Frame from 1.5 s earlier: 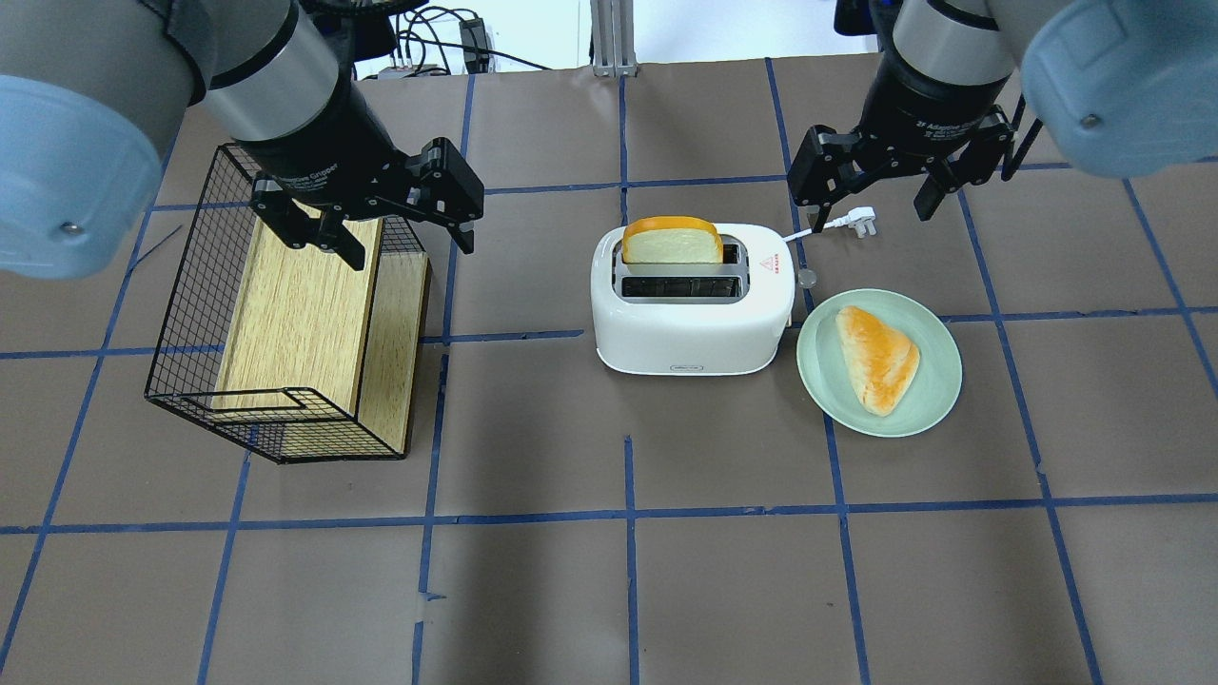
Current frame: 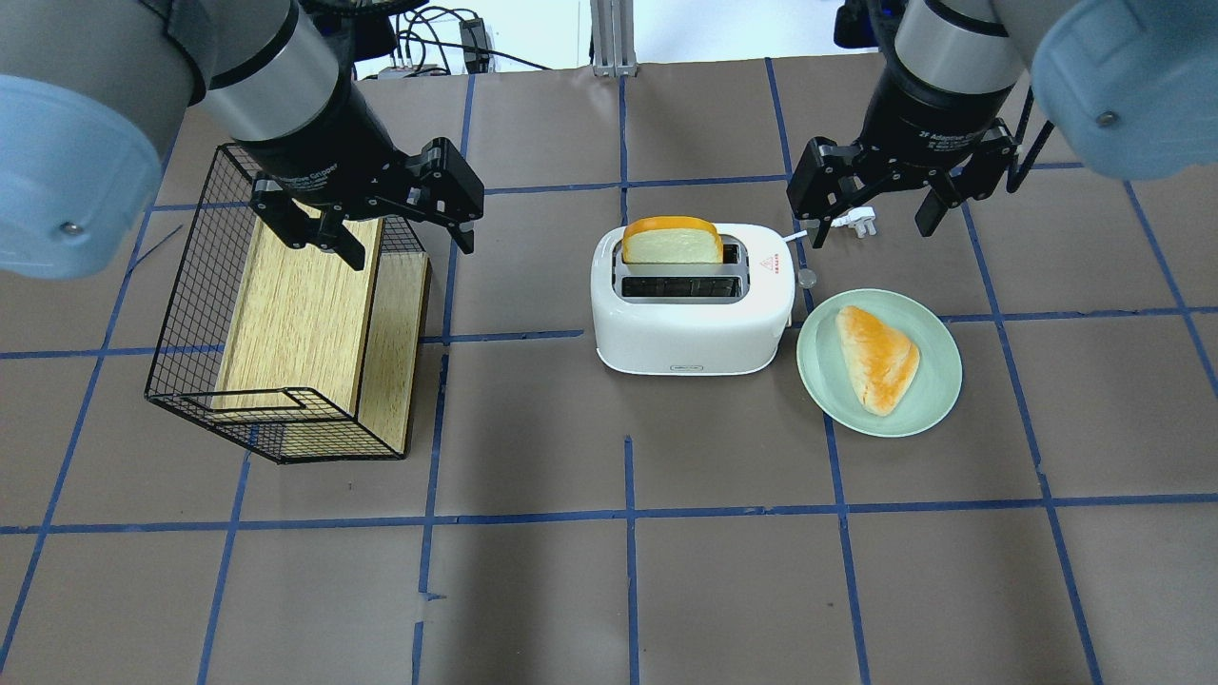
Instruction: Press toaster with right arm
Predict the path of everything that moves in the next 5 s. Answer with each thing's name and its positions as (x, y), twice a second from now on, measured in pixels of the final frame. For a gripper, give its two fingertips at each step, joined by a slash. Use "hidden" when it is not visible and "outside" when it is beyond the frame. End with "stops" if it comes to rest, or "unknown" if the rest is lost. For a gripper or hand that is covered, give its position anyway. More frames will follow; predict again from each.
right gripper: (816, 244)/(925, 232) (820, 231)/(904, 220) (824, 223)/(879, 215) (831, 224)/(843, 226) (815, 246)/(823, 249) (810, 260)/(817, 264) (808, 273)/(815, 277) (806, 279)/(814, 283) (805, 287)/(813, 291) (805, 299)/(813, 303) (803, 304)/(811, 308)

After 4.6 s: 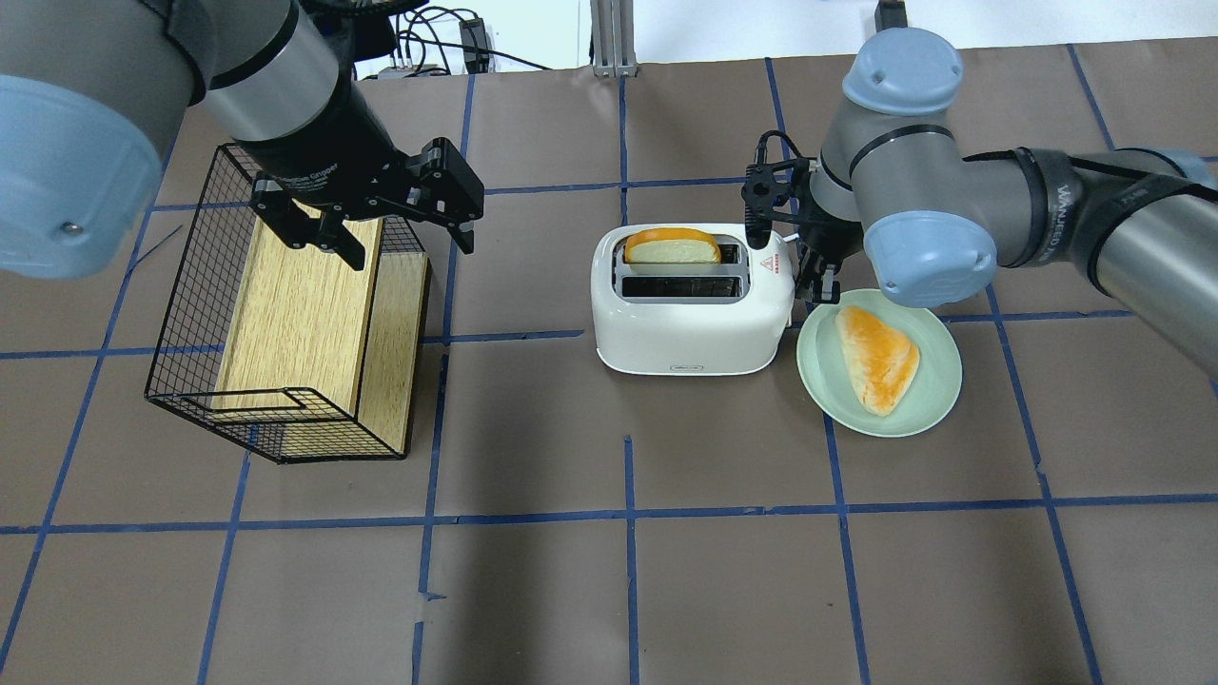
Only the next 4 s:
right gripper: (805, 301)/(813, 304) (803, 305)/(810, 309) (801, 306)/(809, 310) (801, 308)/(809, 312) (818, 251)/(827, 255) (838, 208)/(847, 212) (852, 191)/(862, 194) (859, 179)/(874, 177) (855, 173)/(877, 173)

